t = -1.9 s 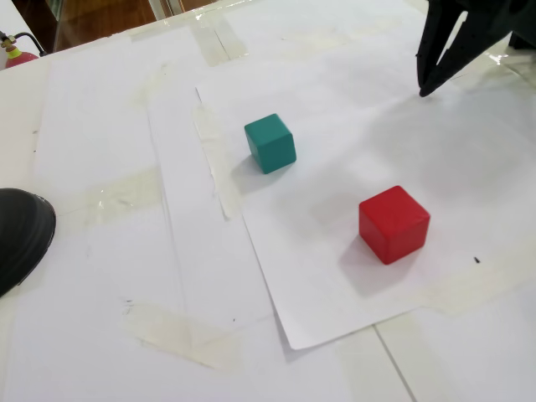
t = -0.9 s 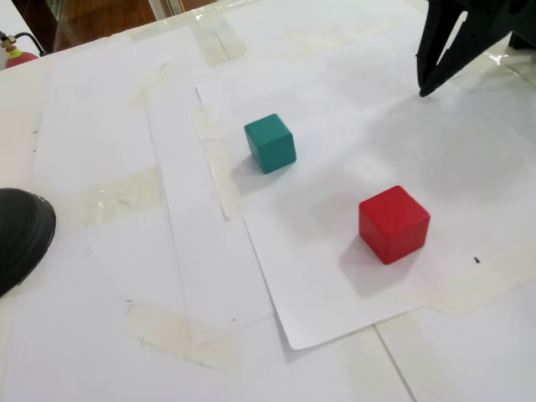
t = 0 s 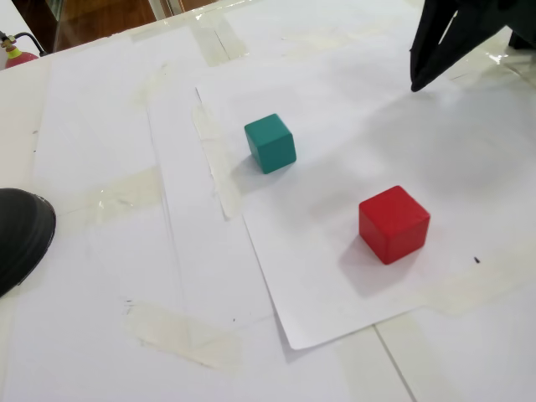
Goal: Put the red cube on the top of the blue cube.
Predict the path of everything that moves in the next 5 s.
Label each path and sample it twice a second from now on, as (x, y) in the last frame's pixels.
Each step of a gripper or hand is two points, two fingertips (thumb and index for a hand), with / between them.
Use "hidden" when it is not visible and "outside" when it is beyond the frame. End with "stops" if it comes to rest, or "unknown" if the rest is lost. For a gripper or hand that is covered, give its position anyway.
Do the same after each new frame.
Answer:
gripper: (412, 87)/(412, 87) (421, 14)/(421, 14) outside outside outside (494, 190)/(494, 190) (440, 197)/(440, 197) (415, 207)/(415, 207) (398, 217)/(398, 217) (419, 123)/(419, 123) (432, 89)/(432, 89)

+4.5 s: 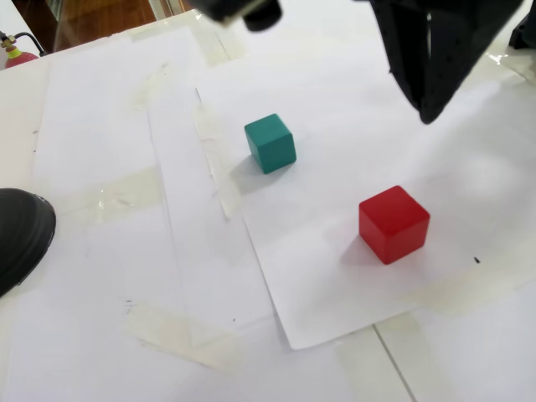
gripper: (419, 123)/(419, 123) (432, 89)/(432, 89) (475, 107)/(475, 107) (453, 148)/(453, 148) (431, 160)/(431, 160) (424, 174)/(424, 174) (444, 140)/(444, 140) (425, 190)/(425, 190) (423, 197)/(403, 179) (423, 235)/(387, 203) (423, 243)/(388, 212)

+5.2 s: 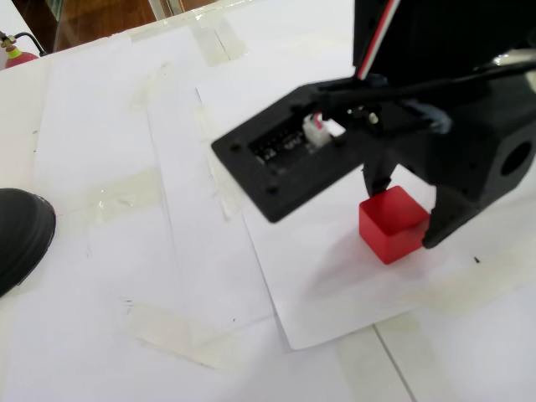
red cube: (394, 224) (394, 224) (400, 231) (378, 185) (355, 139) (317, 115) (279, 90) (265, 90) (259, 99) (257, 107) (261, 113)
gripper: (424, 246)/(390, 215) (421, 254)/(388, 223) (420, 259)/(394, 235) (419, 246)/(397, 225) (380, 171)/(361, 156) (310, 112)/(294, 98) (274, 96)/(262, 83) (282, 117)/(270, 104) (273, 123)/(262, 111) (272, 131)/(261, 118) (276, 138)/(266, 125)

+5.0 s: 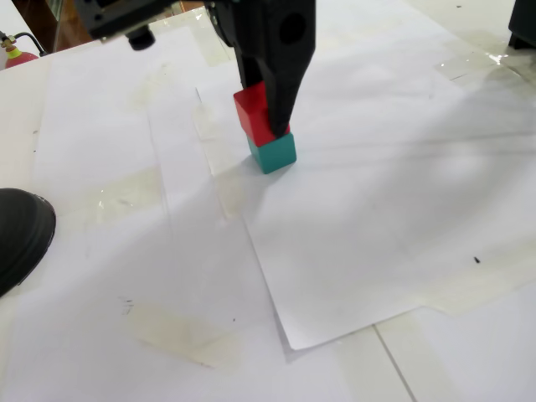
red cube: (261, 113) (264, 112) (265, 111) (265, 111) (265, 111) (265, 111) (265, 111) (265, 111) (265, 111) (260, 109) (270, 140)
teal cube: (271, 143) (271, 143) (271, 143) (271, 143) (271, 143) (271, 143) (271, 143) (271, 143) (271, 143) (278, 151) (380, 201)
human hand: outside outside outside outside outside outside outside outside (281, 132)/(211, 81) (260, 128)/(218, 101) (272, 157)/(226, 129)
gripper: (276, 138)/(266, 125) (281, 142)/(269, 127) (278, 157)/(251, 127) (276, 154)/(243, 115) (261, 119)/(225, 76) outside outside outside (419, 25)/(419, 25) (424, 32)/(424, 32) (431, 42)/(431, 42)

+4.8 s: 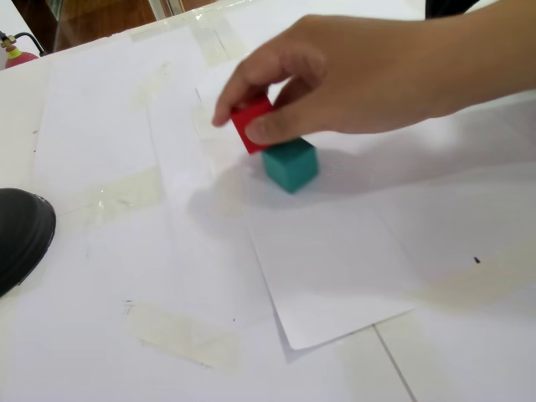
red cube: (255, 122) (292, 167) stops
teal cube: (290, 162) (516, 258) (471, 235) (426, 213) (408, 203) stops
human hand: (250, 132)/(217, 123) (305, 194)/(239, 139) outside outside outside outside outside outside outside outside outside
gripper: (426, 34)/(426, 34) (432, 47)/(432, 47) (435, 59)/(435, 59) (448, 58)/(448, 58) outside (349, 14)/(349, 14) (297, 118)/(297, 118) (303, 143)/(277, 120) (305, 159)/(273, 129) (312, 185)/(280, 155) (316, 199)/(286, 171)

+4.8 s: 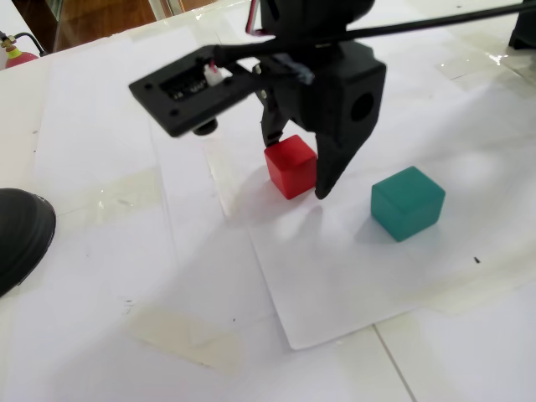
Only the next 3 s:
red cube: (292, 167) (299, 162) (305, 158) (324, 130) (361, 80) (401, 93) (422, 109)
gripper: (316, 198)/(283, 168) (312, 201)/(289, 180) (314, 204)/(297, 187) (326, 149)/(309, 134) (374, 112)/(355, 97) (410, 126)/(386, 108) (437, 153)/(409, 134)

